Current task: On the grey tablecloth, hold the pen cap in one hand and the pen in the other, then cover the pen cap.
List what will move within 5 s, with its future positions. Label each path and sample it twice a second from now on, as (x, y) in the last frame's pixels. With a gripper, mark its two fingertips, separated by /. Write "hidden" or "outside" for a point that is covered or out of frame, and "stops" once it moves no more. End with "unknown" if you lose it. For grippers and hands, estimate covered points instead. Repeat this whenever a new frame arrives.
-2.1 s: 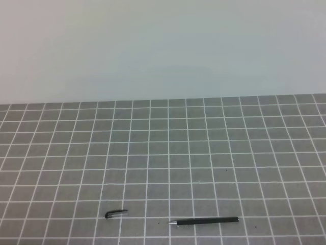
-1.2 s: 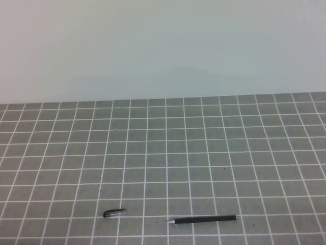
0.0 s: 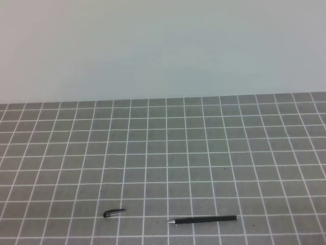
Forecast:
left gripper: outside outside outside outside outside outside (28, 207)/(25, 218) (48, 206)/(45, 218) (49, 207)/(46, 218) (49, 207)/(47, 218) (57, 205)/(52, 221)
right gripper: outside outside outside outside outside outside outside (240, 209)/(255, 219) (233, 215)/(245, 223) (231, 218)/(238, 228) (233, 216)/(240, 226)

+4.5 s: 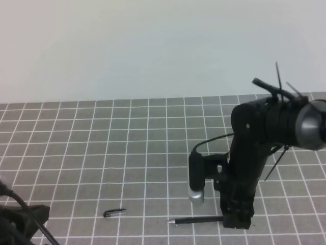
black pen: (203, 219) (204, 215) (204, 211) (209, 205) (227, 188) (243, 166) (241, 161) (241, 160) (240, 159) (239, 179) (238, 211)
pen cap with black clip: (115, 213) (115, 213) (115, 213) (115, 213) (115, 213) (115, 213) (115, 213) (114, 213) (111, 208) hidden hidden
left gripper: (49, 207)/(47, 218) (57, 205)/(52, 221) (65, 204)/(58, 224) (80, 187)/(73, 209) (103, 175)/(99, 190) (115, 196)/(110, 205) (112, 205)/(106, 215) (111, 212)/(103, 223) (107, 207)/(101, 216) (102, 184)/(98, 193) (98, 153)/(96, 160)
right gripper: (231, 218)/(238, 228) (233, 216)/(240, 226) (235, 213)/(243, 224) (239, 209)/(246, 218) (254, 194)/(259, 201) (268, 177)/(272, 184) (263, 175)/(268, 182) (262, 175)/(267, 181) (261, 174)/(266, 181) (264, 196)/(270, 204) (270, 233)/(277, 242)

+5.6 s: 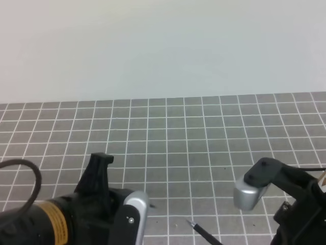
black pen: (221, 244) (211, 236) (201, 232) (200, 236) (204, 240) (204, 238) (204, 235) (203, 232) (203, 233) (201, 235) (199, 236)
pen cap with black clip: (143, 205) (153, 196) (150, 198) (149, 198) (148, 198) (151, 197) (155, 195) (159, 193) (151, 198) (146, 200) (152, 197)
left gripper: (134, 198)/(132, 206) (145, 186)/(142, 195) (143, 187)/(139, 196) (143, 187)/(139, 196) (142, 188)/(138, 197) (145, 186)/(141, 195) (148, 184)/(145, 193) (152, 181)/(148, 191) (144, 186)/(140, 196) (140, 188)/(136, 198) (145, 186)/(141, 196)

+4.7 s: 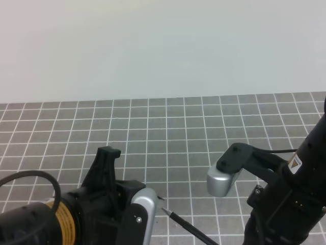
black pen: (200, 235) (199, 236) (199, 236) (199, 237) (198, 237) (196, 237) (198, 237) (199, 237) (211, 241) (216, 244) (218, 244)
pen cap with black clip: (151, 198) (152, 200) (153, 207) (149, 202) (146, 205) (149, 207) (147, 203) (138, 203) (143, 219) (144, 229) (142, 228)
left gripper: (145, 187)/(141, 197) (145, 189)/(141, 199) (144, 195)/(141, 205) (143, 191)/(139, 200) (139, 193)/(136, 203) (141, 194)/(138, 203) (141, 191)/(138, 201) (130, 193)/(127, 202) (132, 210)/(129, 218) (134, 219)/(131, 229) (135, 217)/(131, 226)

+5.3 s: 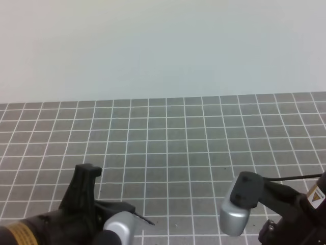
black pen: hidden hidden hidden (181, 244) (176, 244) (174, 244) (174, 244) (172, 244) (165, 244) (156, 244) (155, 244)
pen cap with black clip: (141, 221) (140, 224) (135, 227) (131, 225) (130, 225) (129, 227) (126, 230) stops
left gripper: (134, 209)/(130, 218) (134, 212)/(129, 221) (130, 214)/(125, 223) (125, 212)/(120, 222) (124, 212)/(120, 222) (124, 214)/(119, 224) (121, 218)/(116, 227) stops

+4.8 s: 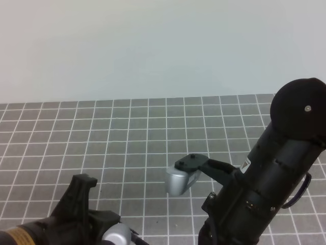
black pen: (155, 244) (154, 244) (152, 244) (152, 244) (155, 234) (172, 187) (197, 174) (194, 181) (196, 182) stops
pen cap with black clip: (126, 229) (125, 229) (124, 229) (125, 231) (129, 219) (154, 162) (194, 154) (191, 162) (194, 162) stops
left gripper: (120, 217)/(116, 226) (119, 217)/(115, 226) (118, 217)/(113, 226) (119, 219)/(114, 228) (118, 216)/(115, 228) (109, 191)/(114, 224) (99, 169)/(104, 236) (101, 157)/(108, 223) (102, 155)/(108, 221) (104, 148)/(108, 219) (93, 140)/(100, 211)
right gripper: outside outside outside outside outside (187, 212)/(193, 219) (197, 198)/(203, 202) (194, 205)/(200, 209) (189, 209)/(206, 215) (194, 206)/(214, 210) (210, 177)/(217, 201)

